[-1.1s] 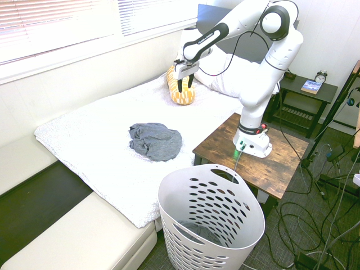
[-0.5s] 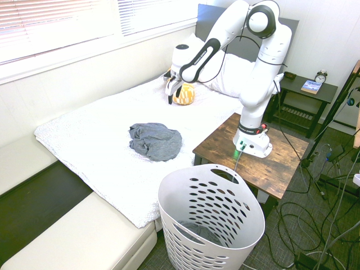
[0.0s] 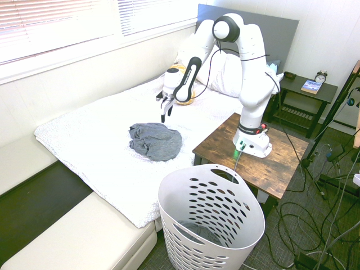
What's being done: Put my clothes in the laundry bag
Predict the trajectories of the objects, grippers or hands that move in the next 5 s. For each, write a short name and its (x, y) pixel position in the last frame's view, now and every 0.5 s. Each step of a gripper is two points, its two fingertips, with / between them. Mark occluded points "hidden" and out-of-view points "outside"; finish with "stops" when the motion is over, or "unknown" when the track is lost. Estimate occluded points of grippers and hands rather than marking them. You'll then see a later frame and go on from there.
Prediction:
gray garment: (156, 142) (156, 142) (156, 142) (156, 142) (156, 142) (156, 143) (153, 143) (155, 137) (167, 132) (198, 176) (223, 206)
robot gripper: (163, 123)/(169, 116) (160, 138)/(166, 130) (161, 143)/(167, 134) (162, 144)/(166, 137) (163, 142)/(165, 139) (163, 141)/(164, 140) (155, 136)/(156, 134) (153, 120)/(155, 118) (167, 106)/(168, 104) (200, 150)/(201, 147) (218, 178)/(218, 174)

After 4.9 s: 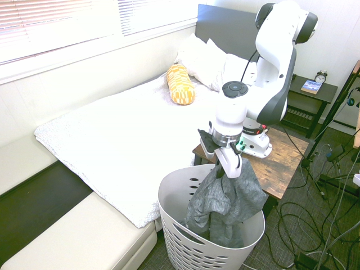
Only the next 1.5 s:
gray garment: (224, 204) (216, 215) (208, 225) (201, 234)
robot gripper: (219, 178)/(219, 175) (212, 175)/(211, 169) (204, 171)/(202, 162) (199, 169)/(196, 157)

